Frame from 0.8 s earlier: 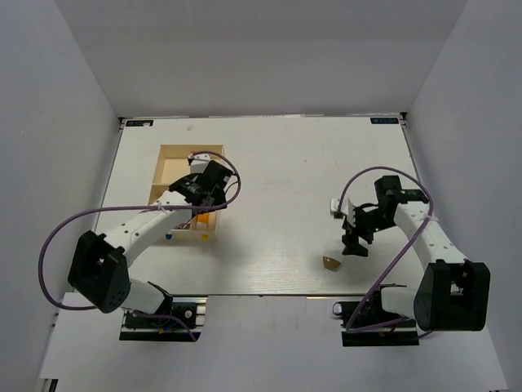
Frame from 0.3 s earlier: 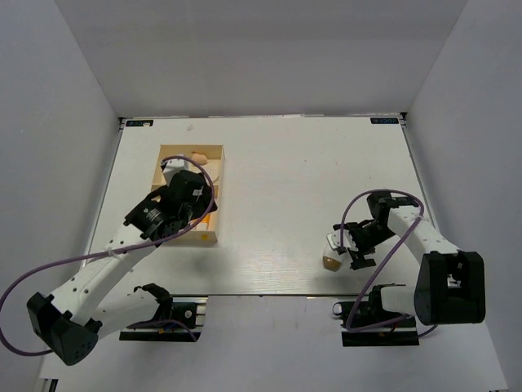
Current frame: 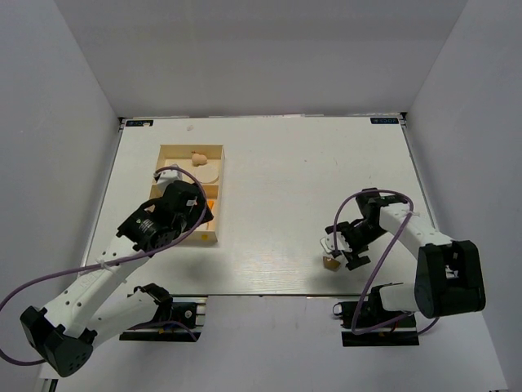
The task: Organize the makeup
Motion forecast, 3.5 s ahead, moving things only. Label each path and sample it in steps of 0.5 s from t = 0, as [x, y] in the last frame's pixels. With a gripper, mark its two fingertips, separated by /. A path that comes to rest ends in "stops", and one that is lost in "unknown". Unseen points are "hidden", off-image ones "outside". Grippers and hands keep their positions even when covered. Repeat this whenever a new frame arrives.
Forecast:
white bottle with gold cap: [333, 255] [333, 254] [332, 252] [284, 228] [210, 196] [206, 209] [208, 217] [208, 217]
robot's left gripper: [187, 218]/[208, 210] [188, 220]/[209, 211] [187, 220]/[208, 210] [184, 211]/[204, 202] [178, 205]/[198, 196] [173, 204]/[192, 194] [172, 204]/[191, 194] [179, 204]/[198, 195]
robot's right gripper: [345, 266]/[331, 243] [340, 266]/[324, 246] [339, 262]/[324, 246] [302, 229]/[290, 211] [212, 206]/[206, 185] [196, 209]/[196, 190] [198, 211]/[200, 189] [229, 168]/[242, 148]

